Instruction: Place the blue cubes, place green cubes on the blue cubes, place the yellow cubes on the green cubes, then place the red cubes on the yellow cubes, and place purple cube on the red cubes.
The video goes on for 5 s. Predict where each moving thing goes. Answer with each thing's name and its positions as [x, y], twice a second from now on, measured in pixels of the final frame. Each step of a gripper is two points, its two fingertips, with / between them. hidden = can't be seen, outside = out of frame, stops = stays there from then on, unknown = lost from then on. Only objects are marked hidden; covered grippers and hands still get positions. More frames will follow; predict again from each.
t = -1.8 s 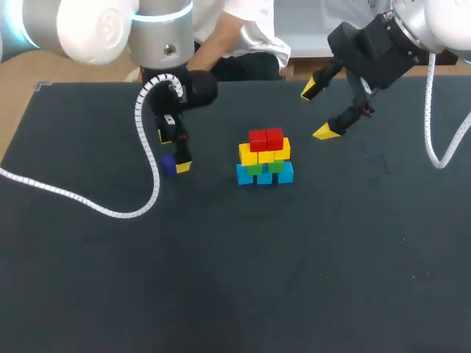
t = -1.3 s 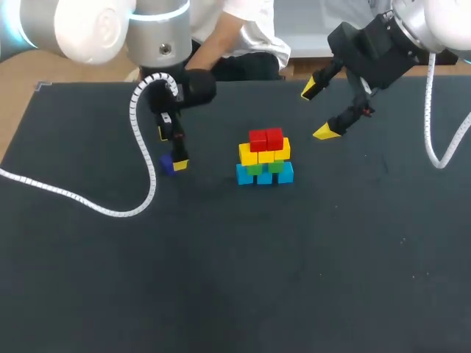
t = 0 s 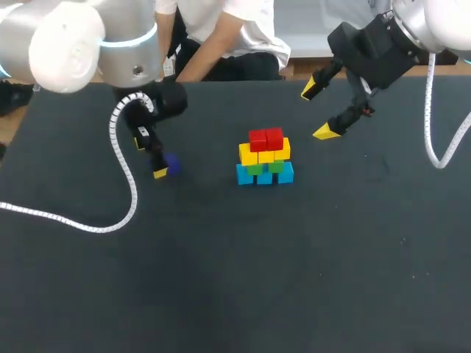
purple cube: [171, 165] [171, 165] [171, 165] [171, 165] [171, 165] [171, 165] [170, 164] [170, 163] [169, 160] [170, 154] [177, 140]
robot's left gripper: [144, 148]/[159, 174] [150, 147]/[165, 171] [157, 146]/[172, 171] [160, 149]/[175, 173] [165, 149]/[179, 172] [163, 150]/[178, 172] [160, 153]/[176, 174] [165, 158]/[173, 171] [164, 157]/[173, 170] [168, 158]/[172, 166] [176, 139]/[179, 148]

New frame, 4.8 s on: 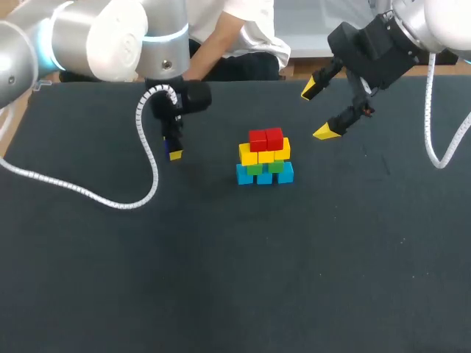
purple cube: [172, 148] [185, 127] [201, 115] [213, 115] [224, 118] [226, 117] [226, 117] [238, 120] [249, 125] [261, 131] [272, 136]
robot's left gripper: [172, 147]/[175, 156] [185, 125]/[188, 135] [201, 112]/[203, 123] [216, 112]/[218, 124] [226, 116]/[227, 128] [227, 115]/[228, 127] [227, 115]/[228, 127] [239, 117]/[240, 129] [261, 124]/[263, 136] [269, 130]/[273, 141] [272, 134]/[274, 146]

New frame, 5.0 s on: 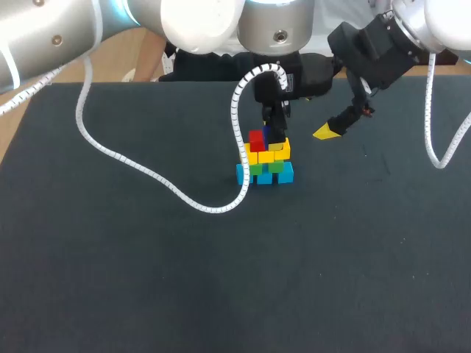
robot's right gripper: [317, 135]/[306, 98] [317, 134]/[307, 98] [331, 126]/[324, 90] [354, 125]/[348, 90] [360, 127]/[354, 91] stops

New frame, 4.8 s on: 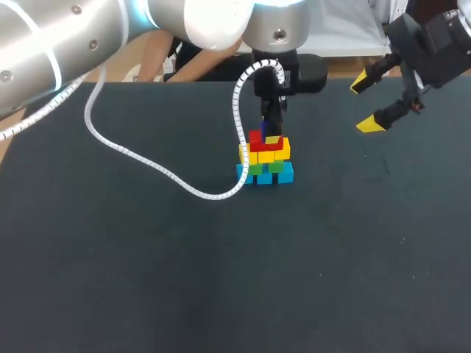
purple cube: [270, 131] [271, 135] [303, 169] [366, 159] [380, 152] stops
robot's left gripper: [270, 129]/[272, 140] [270, 129]/[272, 140] [267, 118]/[273, 148] [261, 106]/[268, 141] [256, 102]/[262, 142] [225, 92]/[231, 132] [200, 90]/[207, 133] [187, 94]/[191, 134] [188, 94]/[189, 131] [193, 91]/[193, 126] [193, 90]/[193, 126]
robot's right gripper: [360, 127]/[354, 91] [360, 127]/[354, 91] [360, 127]/[354, 91] [360, 127]/[354, 91] [360, 127]/[354, 91] [360, 127]/[354, 91] [360, 127]/[354, 91] [360, 127]/[354, 91] [360, 127]/[354, 91] [365, 131]/[357, 94] [397, 143]/[384, 108]

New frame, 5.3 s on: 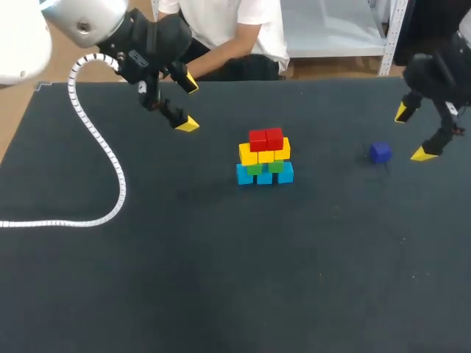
robot's right gripper: [415, 158]/[401, 123] [422, 166]/[405, 130] [423, 163]/[406, 128] [413, 170]/[393, 138] [405, 160]/[386, 130] [401, 168]/[383, 138] [394, 165]/[376, 137] [390, 166]/[373, 139] [389, 167]/[373, 139] [384, 159]/[378, 149] [386, 158]/[381, 148]

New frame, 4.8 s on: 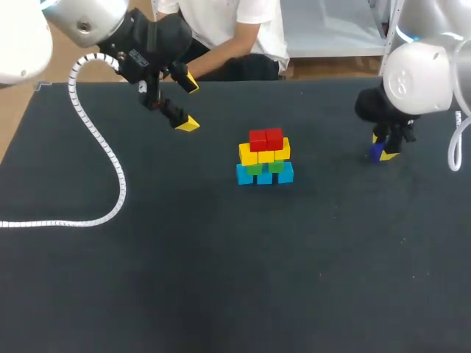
purple cube: [381, 152] [380, 139] [375, 120] [359, 115] [350, 115] [342, 115] [323, 119] [294, 127] [277, 132] [274, 132] [271, 131]
robot's right gripper: [384, 158]/[378, 149] [382, 147]/[378, 138] [378, 127]/[374, 117] [362, 123]/[359, 112] [344, 123]/[340, 111] [347, 123]/[343, 111] [322, 125]/[316, 113] [288, 131]/[284, 120] [279, 139]/[276, 128] [276, 138]/[273, 127] [274, 138]/[271, 127]

